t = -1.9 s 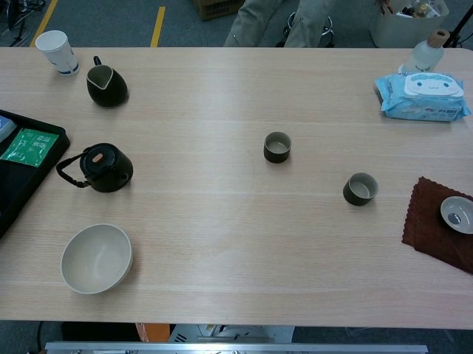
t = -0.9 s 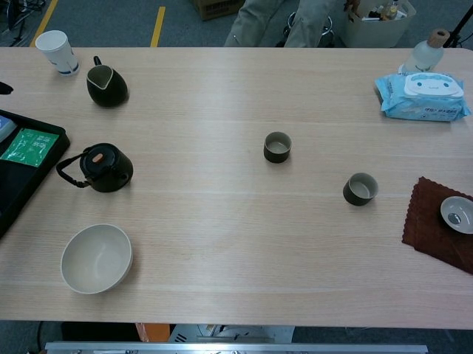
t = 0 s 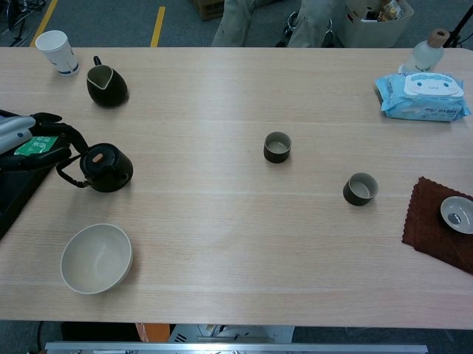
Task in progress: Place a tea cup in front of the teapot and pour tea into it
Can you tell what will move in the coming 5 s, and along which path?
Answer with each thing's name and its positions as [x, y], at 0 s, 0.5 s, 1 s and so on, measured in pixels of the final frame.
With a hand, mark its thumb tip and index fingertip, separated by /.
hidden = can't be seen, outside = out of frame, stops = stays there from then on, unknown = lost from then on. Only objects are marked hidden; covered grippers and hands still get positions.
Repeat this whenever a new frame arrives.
black teapot: [103, 168] [103, 168] [103, 168] [103, 168] [103, 169] [102, 169] [102, 171] [104, 175] [107, 179] [106, 183] [105, 187]
left robot hand: [69, 152]/[86, 153] [78, 170]/[93, 167] [85, 181]/[94, 172] [88, 186]/[96, 170] [86, 188]/[93, 173] [85, 194]/[90, 181] [90, 202]/[89, 192] [101, 204]/[92, 195] [114, 198]/[99, 188] [121, 184]/[103, 176] [119, 170]/[95, 163]

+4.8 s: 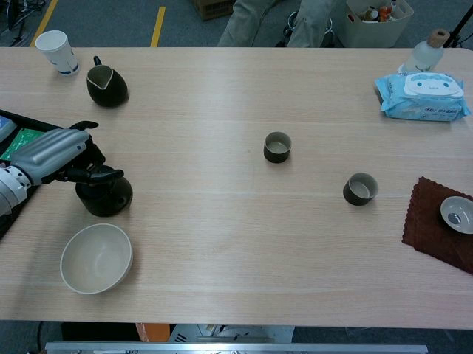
black teapot: [103, 189] [99, 177] [84, 154] [73, 138] [63, 132] [53, 127] [49, 127] [47, 135] [44, 140] [43, 142] [41, 144]
left robot hand: [122, 173]/[100, 170] [112, 155]/[85, 147] [94, 125]/[67, 121] [78, 106]/[54, 106] [71, 104]/[47, 101] [67, 103]/[43, 98] [64, 103]/[40, 99] [61, 111]/[38, 108] [58, 116]/[34, 113] [57, 118]/[33, 115] [55, 119]/[32, 117]
right robot hand: outside outside outside outside outside outside [440, 168]/[415, 130] [406, 190]/[378, 155] [389, 199]/[363, 169] [374, 199]/[350, 170] [369, 201]/[347, 176]

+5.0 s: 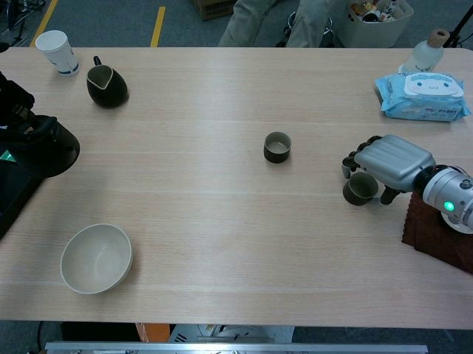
black teapot: [41, 144] [40, 143] [39, 136] [38, 132] [41, 132] [40, 133] [34, 133] [28, 135] [28, 135] [35, 134] [56, 131]
small dark tea cup: [361, 189] [345, 184] [302, 168] [262, 160] [221, 162] [205, 170] [197, 173] [190, 173] [185, 172] stops
left robot hand: [55, 119]/[32, 117] [53, 119]/[30, 116] [52, 113]/[29, 110] [52, 109]/[28, 106] [56, 108]/[32, 105] [55, 109]/[31, 106] [48, 110]/[24, 106] [40, 110]/[16, 106] [40, 111]/[16, 107] [48, 109]/[24, 105] [73, 107]/[50, 104]
right robot hand: [369, 201]/[347, 176] [354, 195]/[332, 172] [312, 180]/[289, 156] [272, 171]/[247, 148] [231, 171]/[206, 150] [214, 177]/[191, 159] [205, 181]/[183, 162] [198, 181]/[177, 163] [194, 178]/[171, 159] [211, 162]/[175, 132] [293, 115]/[253, 70]

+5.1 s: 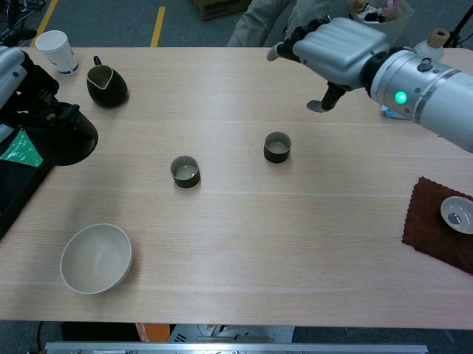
black teapot: [61, 131] [90, 131] [113, 134] [135, 140] [147, 143] [145, 144] [144, 142] [145, 139] [144, 136] [146, 140] [149, 142]
left robot hand: [78, 107]/[55, 104] [112, 113]/[93, 105] [138, 119]/[123, 112] [160, 125]/[148, 119] [172, 129]/[160, 123] [171, 133]/[161, 127] [171, 134]/[162, 128] [172, 133]/[164, 127] [172, 131]/[164, 125] [174, 133]/[165, 128] [174, 128]/[162, 122]
right robot hand: [309, 105]/[268, 58] [384, 103]/[347, 51] [403, 103]/[368, 50] [416, 101]/[381, 49] [428, 99]/[393, 45] [430, 99]/[398, 44] [434, 100]/[402, 47] stops

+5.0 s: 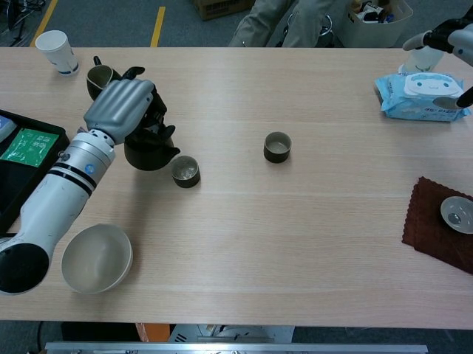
black teapot: [149, 142] [130, 134] [116, 141] [116, 148] [112, 151] [110, 153] [112, 152] [115, 149] stops
left robot hand: [174, 128]/[162, 122] [146, 113]/[132, 108] [132, 122]/[117, 116] [132, 128]/[118, 123] [126, 132]/[113, 128] [124, 133]/[113, 129] [125, 127]/[119, 121] [121, 116]/[118, 106] [96, 112]/[98, 93] [44, 117]/[52, 87] [9, 120]/[18, 87]
right robot hand: [435, 101]/[404, 48] [432, 108]/[403, 55] [432, 109]/[404, 57] [436, 108]/[406, 56] [439, 108]/[408, 54] [438, 106]/[409, 53] [439, 105]/[410, 51] [440, 103]/[412, 48] [442, 84]/[405, 34] [440, 59]/[390, 18] [440, 59]/[390, 18]

